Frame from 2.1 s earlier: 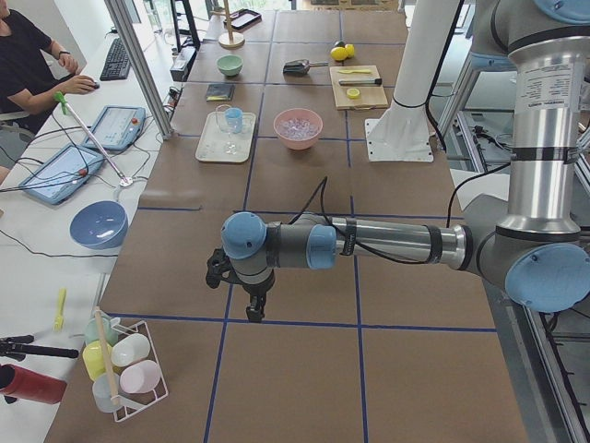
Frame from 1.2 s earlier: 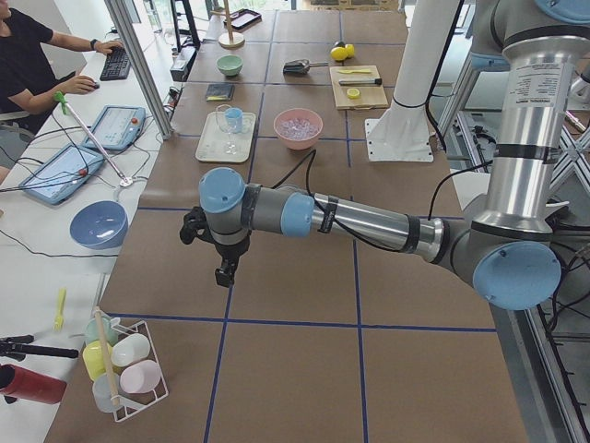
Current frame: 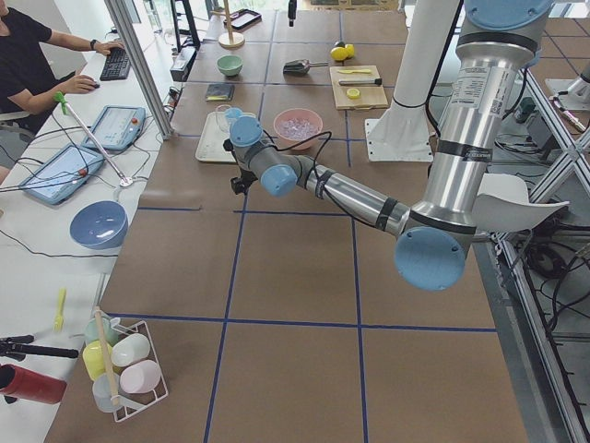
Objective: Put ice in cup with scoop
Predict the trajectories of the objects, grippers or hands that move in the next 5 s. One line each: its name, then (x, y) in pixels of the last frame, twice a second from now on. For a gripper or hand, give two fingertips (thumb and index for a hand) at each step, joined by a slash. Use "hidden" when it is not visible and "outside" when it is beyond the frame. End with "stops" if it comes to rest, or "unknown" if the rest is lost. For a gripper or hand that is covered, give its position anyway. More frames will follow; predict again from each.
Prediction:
metal scoop: (300, 67) (300, 67) (300, 67) (300, 67) (300, 67) (300, 67) (299, 66) (292, 57) (280, 42) (271, 35) (267, 38)
hand on the left: (90, 80)/(99, 85) (90, 80)/(99, 85) (90, 80)/(99, 85) (90, 80)/(99, 85) (90, 80)/(99, 85) (90, 80)/(99, 86) (90, 80)/(99, 86) (90, 80)/(99, 86) (90, 80)/(99, 86) (83, 77)/(91, 82) (65, 69)/(73, 72)
hand on the right: (111, 53)/(123, 48) (102, 56)/(113, 52) (94, 59)/(103, 56) (85, 63)/(94, 61) (80, 67)/(84, 67) (74, 71)/(75, 73) (70, 75)/(67, 78) stops
robot's left gripper: (245, 192)/(268, 180) (249, 168)/(272, 158) (250, 168)/(273, 160) (254, 167)/(276, 159) (254, 166)/(277, 157) (254, 165)/(277, 157) (254, 165)/(277, 157) (254, 164)/(277, 156) (255, 162)/(277, 154) (254, 158)/(277, 150) (260, 156)/(283, 149)
robot's right gripper: (292, 29)/(293, 23) (304, 51)/(306, 45) (313, 64)/(314, 56) (318, 71)/(319, 62) (320, 73)/(321, 65) (321, 73)/(321, 69) (321, 72)/(321, 70) (313, 64)/(314, 62) (298, 48)/(298, 46) (295, 45)/(294, 42) (290, 41)/(287, 39)

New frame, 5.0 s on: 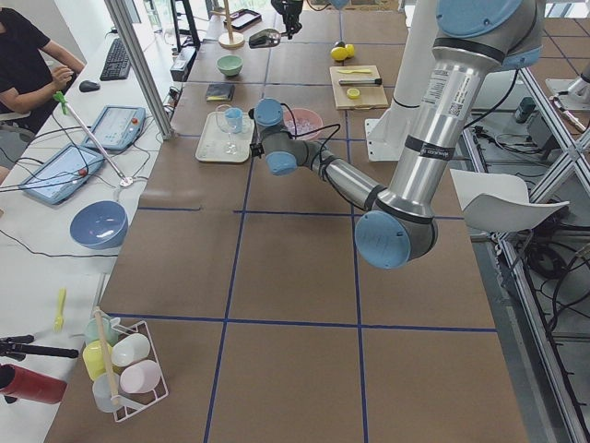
metal scoop: (266, 38) (275, 50) (282, 58) (287, 63) (292, 69) (295, 77) (296, 87) (297, 99) (298, 111) (298, 118) (298, 120)
hand on the left: (65, 69)/(73, 72) (66, 78)/(72, 81) (65, 84)/(71, 87) (64, 89)/(69, 92) stops
hand on the right: (70, 75)/(66, 80) (71, 78)/(74, 78) (68, 81)/(74, 81) (64, 85)/(69, 87) stops
robot's left gripper: (260, 156)/(283, 149) (283, 155)/(305, 151) (294, 153)/(315, 151) (289, 149)/(310, 147) stops
robot's right gripper: (290, 41)/(288, 39) (293, 47)/(290, 44) (300, 51)/(296, 49) (305, 50)/(301, 48) (307, 54)/(303, 53) (307, 57)/(303, 56) (304, 60)/(299, 59) (302, 64)/(298, 64) (303, 67)/(298, 67) stops

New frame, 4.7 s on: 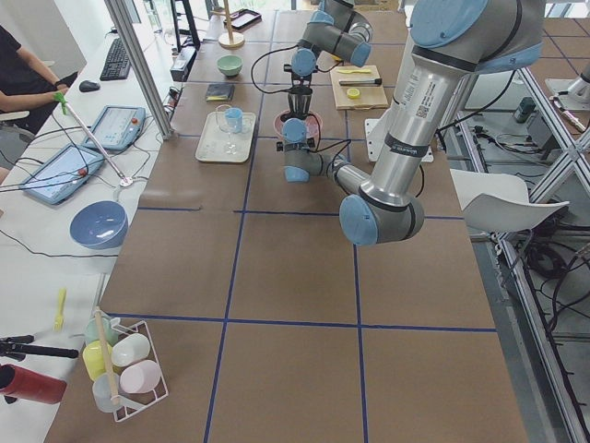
metal scoop: (298, 119) (297, 121) (297, 122) (296, 123) (296, 122) (295, 119) (294, 117) (293, 116) (292, 114) (291, 111) (290, 107)
robot's right gripper: (302, 71)/(298, 71) (302, 72)/(297, 72) (303, 75)/(298, 75) (302, 80)/(298, 80) (301, 85)/(296, 85) (300, 90)/(296, 90) (299, 97)/(295, 97) (298, 101)/(293, 101) stops

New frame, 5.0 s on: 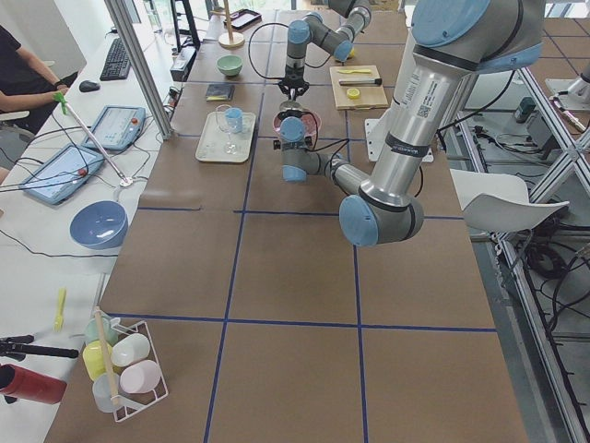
metal scoop: (290, 107) (280, 90) (269, 72) (259, 57) (253, 49) (249, 51) (249, 62) (248, 72) (247, 79) (246, 85) (245, 88)
robot's left gripper: (281, 147)/(302, 145) (280, 148)/(301, 146) (271, 158)/(293, 154) (245, 172)/(267, 164) (214, 192)/(237, 180) (198, 220)/(221, 204) (196, 232)/(219, 214) (197, 236)/(219, 217) (198, 232)/(220, 211) (197, 226)/(218, 205) (197, 224)/(218, 203)
robot's right gripper: (294, 103)/(290, 102) (292, 96)/(287, 95) (284, 80)/(280, 80) (274, 57)/(270, 56) (271, 45)/(267, 43) (272, 46)/(269, 44) (270, 60)/(266, 58) (272, 65)/(269, 63) (275, 71)/(272, 69) (270, 74)/(267, 72) (268, 74)/(264, 72)

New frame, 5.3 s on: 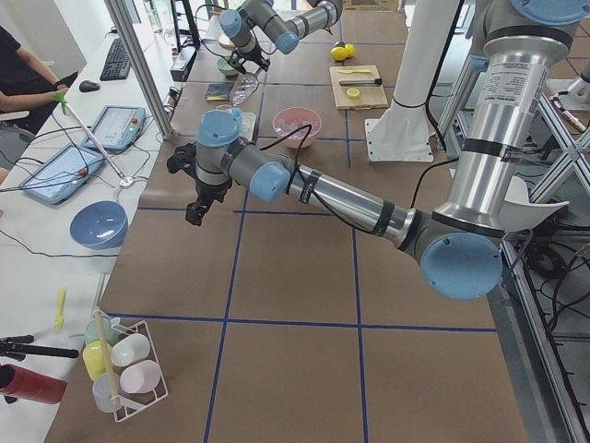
metal scoop: (245, 88) (245, 87) (244, 86) (247, 80) (253, 69) (255, 56) (257, 43) (264, 36) (279, 41) (285, 51) (292, 60)
robot's left gripper: (198, 223)/(218, 202) (198, 222)/(218, 201) (198, 220)/(219, 199) (200, 219)/(220, 198) (199, 220)/(220, 198) (199, 218)/(220, 197) (196, 215)/(218, 193) (195, 213)/(217, 192) (194, 212)/(216, 191) stops
robot's right gripper: (268, 71)/(264, 69) (267, 68)/(263, 66) (267, 67)/(263, 65) (266, 66)/(263, 64) (273, 57)/(269, 55) (274, 33)/(271, 30) (276, 31)/(274, 28) (292, 38)/(291, 36) (303, 52)/(303, 49) (311, 65)/(311, 62) (316, 70)/(316, 68)

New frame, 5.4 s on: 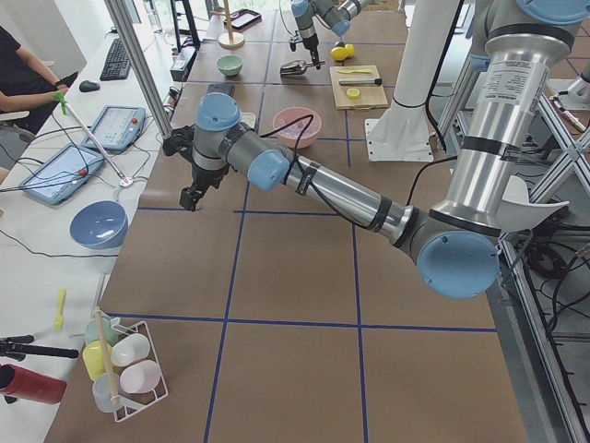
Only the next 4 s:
robot's left gripper: (192, 209)/(214, 188) (192, 209)/(214, 188) (194, 215)/(215, 194) (200, 234)/(219, 211) (217, 275)/(235, 249) (231, 309)/(248, 279) (243, 327)/(257, 294) stops
robot's right gripper: (319, 71)/(319, 69) (317, 71)/(316, 64) (295, 50)/(296, 43) (276, 28)/(278, 20) (276, 15)/(276, 6) (283, 5)/outside (288, 5)/outside (290, 6)/(289, 0) (292, 9)/(292, 3)

